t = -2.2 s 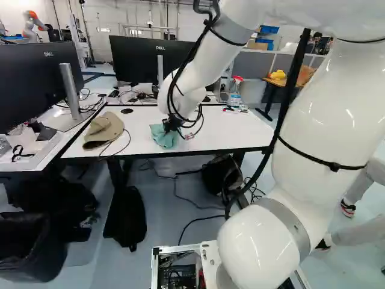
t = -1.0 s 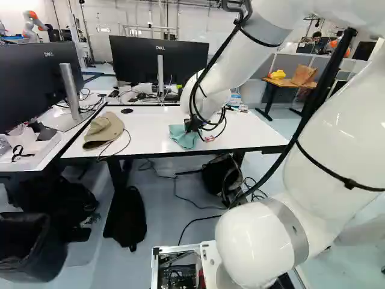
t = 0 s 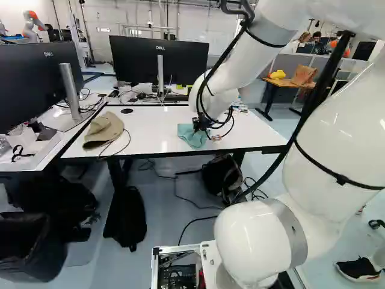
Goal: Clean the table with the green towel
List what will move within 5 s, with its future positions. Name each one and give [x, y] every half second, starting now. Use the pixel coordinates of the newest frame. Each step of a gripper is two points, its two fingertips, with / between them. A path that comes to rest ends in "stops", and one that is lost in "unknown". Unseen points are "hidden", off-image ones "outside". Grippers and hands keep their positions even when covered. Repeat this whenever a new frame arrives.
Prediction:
green towel: [192, 135] [188, 131] [182, 129] [173, 129] [163, 129] [160, 131] [158, 134] [159, 134] [160, 134] [162, 135] [170, 136]
robot's right gripper: [196, 131]/[200, 131] [193, 125]/[196, 125] [184, 121]/[188, 121] [174, 121]/[178, 121] [165, 122]/[169, 121] [159, 123]/[163, 122] [159, 128]/[163, 127] [159, 132]/[163, 131] [161, 135]/[165, 134] [164, 138]/[168, 137] [173, 138]/[177, 137]

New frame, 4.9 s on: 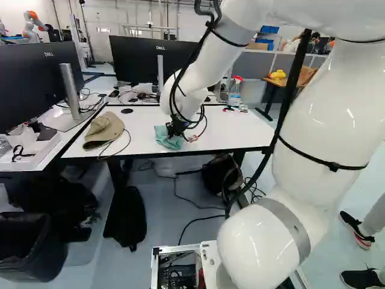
green towel: [168, 137] [174, 134] [167, 132] [162, 136] [158, 139] [156, 143] [167, 141] [174, 137] [169, 137] [164, 138] [159, 138]
robot's right gripper: [171, 139]/[175, 138] [175, 135]/[179, 134] [168, 132]/[172, 131] [159, 134]/[163, 133] [154, 139]/[158, 138] [159, 143]/[163, 141] [169, 141]/[173, 140] [177, 137]/[180, 137] [174, 133]/[177, 133] [165, 134]/[169, 133] [162, 139]/[166, 138]

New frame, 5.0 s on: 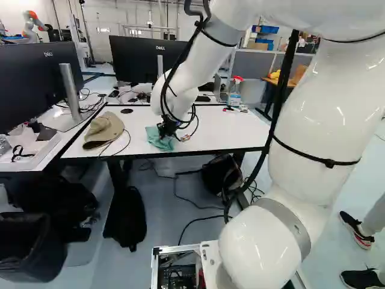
green towel: [159, 138] [164, 142] [167, 142] [175, 139] [184, 136] [189, 134] [194, 131] [203, 127] [212, 125] [220, 124] [222, 129]
robot's right gripper: [162, 139]/[166, 138] [167, 143]/[171, 142] [168, 138]/[172, 137] [177, 131]/[181, 130] [187, 129]/[191, 129] [193, 128]/[197, 127] [196, 125]/[200, 125] [205, 118]/[209, 118] [214, 117]/[218, 117] [222, 116]/[226, 117] [221, 116]/[232, 117]

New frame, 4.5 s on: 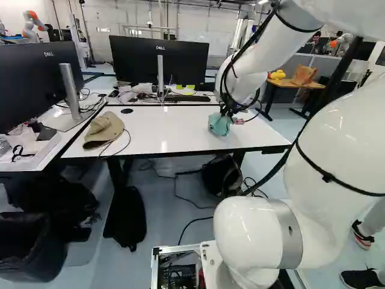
green towel: [220, 124] [222, 129] [224, 134] [224, 134] [224, 134] [224, 134] [224, 134] [224, 134] [224, 134] hidden [224, 134]
robot's right gripper: [222, 116]/[226, 117] [221, 116]/[232, 117] [213, 114]/[237, 116] [205, 114]/[228, 115] [196, 114]/[219, 115] [195, 115]/[218, 115] [195, 116]/[218, 117] [195, 120]/[219, 120] [196, 124]/[220, 124] [196, 128]/[221, 128] [197, 131]/[223, 130]

